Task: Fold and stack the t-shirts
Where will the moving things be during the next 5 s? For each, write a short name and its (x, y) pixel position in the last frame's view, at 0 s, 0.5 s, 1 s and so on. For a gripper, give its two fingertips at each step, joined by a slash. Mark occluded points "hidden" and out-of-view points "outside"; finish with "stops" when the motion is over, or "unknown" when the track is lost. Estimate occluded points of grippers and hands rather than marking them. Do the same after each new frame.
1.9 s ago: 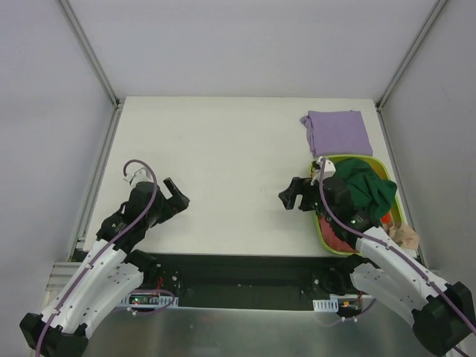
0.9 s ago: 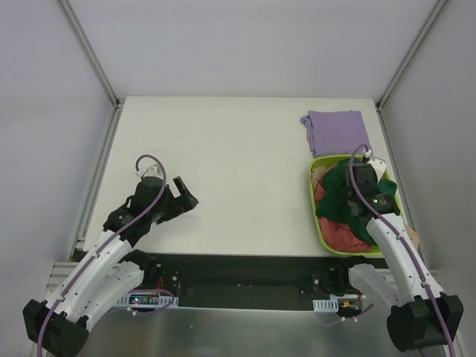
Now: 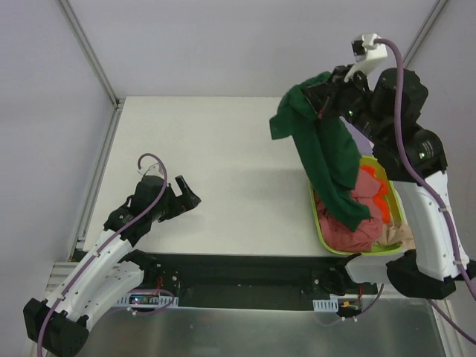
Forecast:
dark green t-shirt: (325, 145) (287, 155) (249, 166) (245, 167) (245, 167) (246, 165) (246, 168) (240, 177) (234, 182) (237, 183) (241, 184)
robot's left gripper: (177, 208)/(199, 199) (177, 206)/(198, 197) (177, 208)/(198, 199) (187, 200)/(205, 192) (194, 198)/(208, 192) (202, 186)/(202, 186) (188, 171)/(188, 171) (134, 146)/(134, 146) (72, 142)/(72, 142) (118, 129)/(118, 129) (155, 152)/(155, 152)
robot's right gripper: (307, 89)/(307, 89) (265, 61)/(265, 61) (277, 136)/(292, 136) (274, 168)/(296, 162) (269, 191)/(286, 186) (279, 183)/(282, 183) (298, 170)/(298, 170) (340, 144)/(340, 144) (397, 137)/(397, 137) (336, 104)/(336, 104) (297, 115)/(298, 115)

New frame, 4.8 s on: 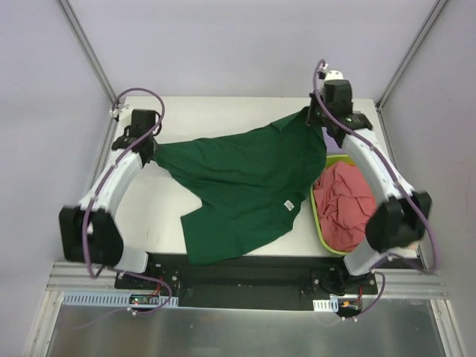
dark green t-shirt: (242, 183) (240, 186) (242, 182) (243, 177) (247, 163) stops
robot's left gripper: (145, 149)/(145, 149) (158, 151)/(158, 151) (155, 174)/(155, 174) (158, 182)/(158, 182) (168, 173)/(168, 173) (177, 193)/(177, 193) (162, 207)/(181, 192) (173, 211)/(184, 204) (175, 203)/(179, 201) (176, 196)/(176, 196) (170, 176)/(170, 176)
robot's right gripper: (310, 114)/(310, 114) (283, 113)/(305, 114) (252, 187)/(274, 181) (252, 208)/(274, 204) (264, 148)/(284, 150) (257, 194)/(278, 183) (264, 223)/(287, 215) (267, 225)/(290, 218) (267, 226)/(290, 219) (265, 225)/(288, 218) (264, 224)/(286, 217)

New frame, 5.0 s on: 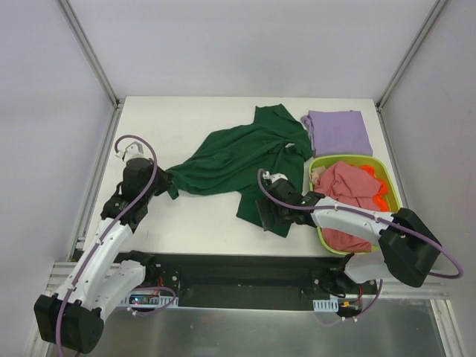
dark green t-shirt: (250, 164) (249, 164) (249, 164) (249, 164) (249, 164) (249, 164) (249, 164) (249, 164) (244, 156) (237, 138) (239, 133)
robot's left gripper: (170, 175)/(170, 175) (162, 174)/(162, 174) (155, 189)/(170, 178) (158, 200)/(169, 192) (164, 189)/(164, 189) (164, 191)/(164, 191) (165, 191)/(165, 191) (165, 191)/(165, 191) (166, 184)/(166, 184) (140, 118)/(140, 118) (108, 100)/(108, 100)
robot's right gripper: (264, 224)/(286, 217) (265, 226)/(287, 218) (265, 223)/(287, 215) (265, 224)/(287, 215) (265, 224)/(287, 215) (267, 236)/(289, 225) (269, 236)/(290, 227) (274, 227)/(288, 223) (285, 221)/(285, 221) (332, 110)/(332, 110) (369, 89)/(369, 89)

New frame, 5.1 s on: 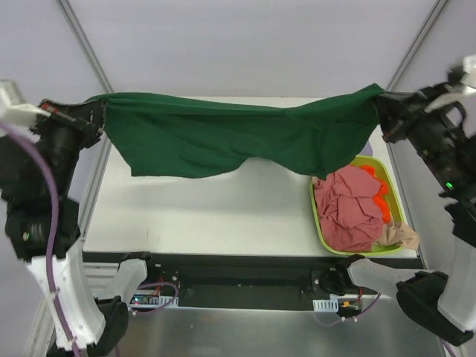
dark green t-shirt: (239, 133) (251, 186) (226, 195) (221, 183) (220, 181) (217, 184) (214, 187) (215, 188) (217, 188) stops
robot's left gripper: (99, 100)/(99, 100) (52, 112)/(52, 112) (141, 131)/(149, 123) (144, 152)/(162, 136) (148, 162)/(166, 148) (141, 193)/(157, 175) (135, 201)/(152, 182) (144, 188)/(160, 171) (144, 193)/(161, 176) (140, 185)/(157, 168) (147, 159)/(162, 142)
robot's right gripper: (376, 92)/(376, 92) (440, 93)/(440, 93) (298, 104)/(303, 103) (274, 127)/(295, 123) (251, 196)/(272, 189) (270, 196)/(293, 195) (277, 194)/(299, 192) (256, 200)/(277, 196) (269, 187)/(290, 186) (278, 184)/(299, 180) (266, 153)/(286, 151)

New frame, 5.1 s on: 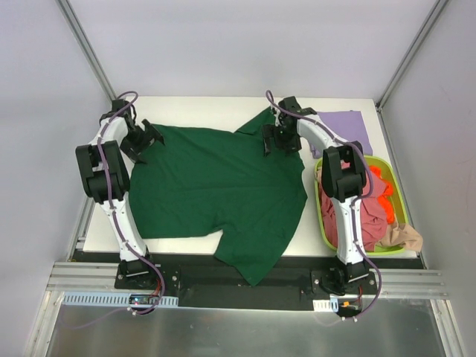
dark green t-shirt: (221, 188) (223, 183) (226, 177) stops
robot's left gripper: (148, 161)/(164, 145) (150, 153)/(165, 137) (152, 148)/(166, 132) (146, 143)/(162, 128) (131, 210)/(147, 190) (136, 225)/(145, 212) (139, 223)/(145, 214) (143, 214)/(143, 214) stops
robot's right gripper: (266, 155)/(286, 153) (266, 145)/(285, 149) (272, 128)/(290, 134) (275, 126)/(295, 127) (294, 148)/(321, 146) (295, 176)/(319, 176) (295, 179)/(320, 180) (288, 188)/(312, 185) (261, 258)/(276, 239) (253, 256)/(266, 244) (261, 254)/(266, 249)

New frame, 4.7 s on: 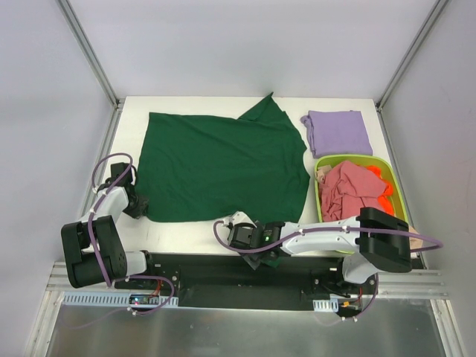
dark green t-shirt: (225, 174) (226, 176) (226, 180) (225, 184) (224, 176) (224, 171) (224, 166) stops
robot's left gripper: (144, 214)/(144, 214) (145, 214)/(145, 214) (137, 219)/(137, 219) (134, 217)/(134, 217) (144, 188)/(144, 188) (146, 175)/(146, 175) (149, 176)/(149, 176) (142, 179)/(149, 169) (136, 172)/(153, 154) (151, 193)/(169, 177) (152, 193)/(170, 178)
robot's right gripper: (254, 259)/(265, 247) (263, 253)/(264, 252) (264, 265)/(264, 265) (272, 257)/(272, 257) (276, 210)/(276, 210) (283, 183)/(283, 183) (280, 173)/(280, 173) (278, 169)/(281, 163) (273, 170)/(294, 158) (246, 191)/(266, 190) (235, 176)/(254, 179)

